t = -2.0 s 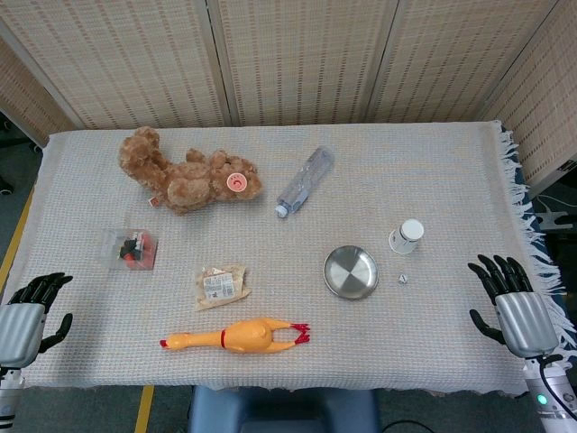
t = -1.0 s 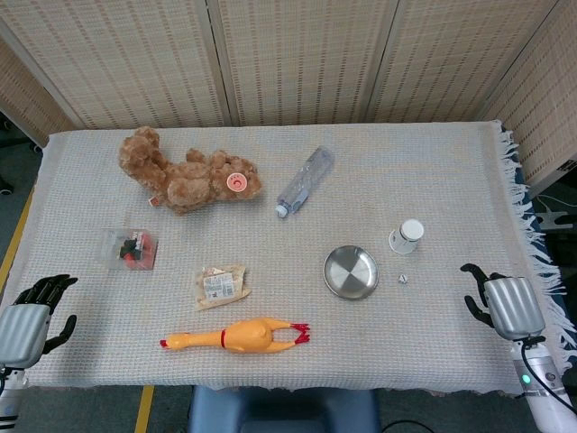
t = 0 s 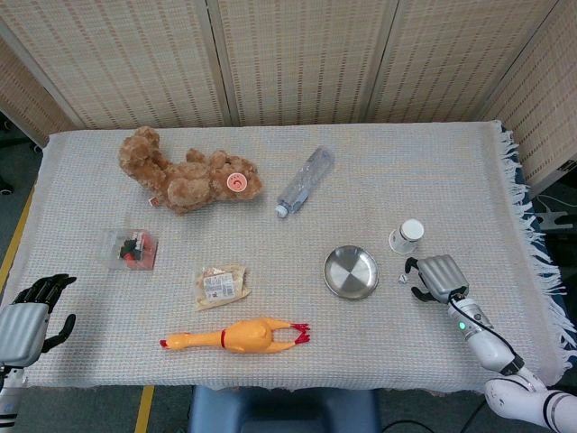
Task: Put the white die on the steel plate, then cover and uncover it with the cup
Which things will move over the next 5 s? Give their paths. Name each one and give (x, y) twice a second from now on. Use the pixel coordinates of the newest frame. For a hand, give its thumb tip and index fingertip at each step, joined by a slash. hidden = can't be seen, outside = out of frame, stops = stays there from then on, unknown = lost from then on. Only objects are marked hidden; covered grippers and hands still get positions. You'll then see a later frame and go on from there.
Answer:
white die: (403, 279) (403, 279) (403, 279) (402, 279) (401, 279) (404, 281) (385, 283) (364, 281) (360, 276) stops
right robot hand: (413, 289)/(407, 271) (408, 287)/(403, 273) (404, 286)/(399, 273) (404, 284)/(401, 276) (407, 285)/(402, 273) (406, 286)/(403, 276) (388, 288)/(384, 278) (369, 283)/(364, 270) (370, 272)/(361, 252) (389, 253)/(379, 218) (401, 246)/(393, 210)

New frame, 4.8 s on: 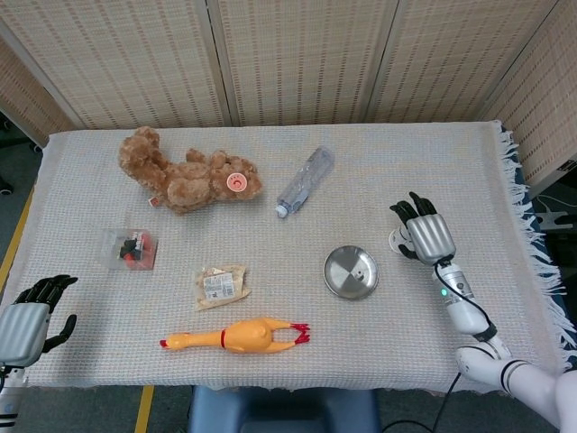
white paper cup: (406, 236) (403, 235) (392, 240) (356, 262) (352, 268) (348, 269) (344, 274) (344, 273) (348, 268) (351, 264) (352, 264)
right robot hand: (400, 246)/(391, 207) (402, 245)/(397, 213) (396, 249)/(392, 222) (362, 272)/(354, 245) (354, 277)/(347, 251) (349, 278)/(342, 254) (345, 283)/(338, 258) (346, 284)/(340, 259) (349, 279)/(342, 255) (352, 276)/(345, 251) (353, 276)/(346, 251)

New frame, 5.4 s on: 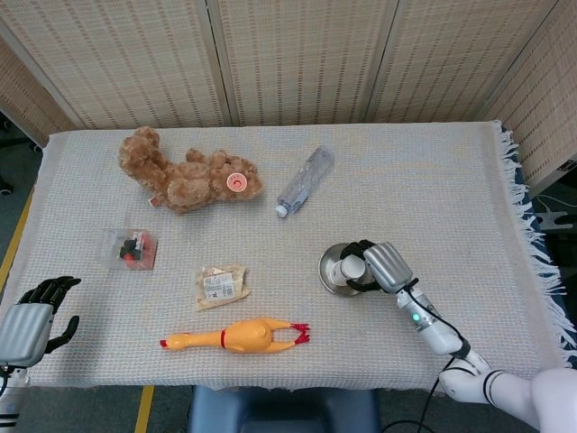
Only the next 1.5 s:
white paper cup: (347, 271) (368, 265) (415, 272) (416, 270)
right robot hand: (349, 282)/(342, 257) (371, 278)/(366, 252) (414, 282)/(412, 257) (421, 290)/(417, 240)

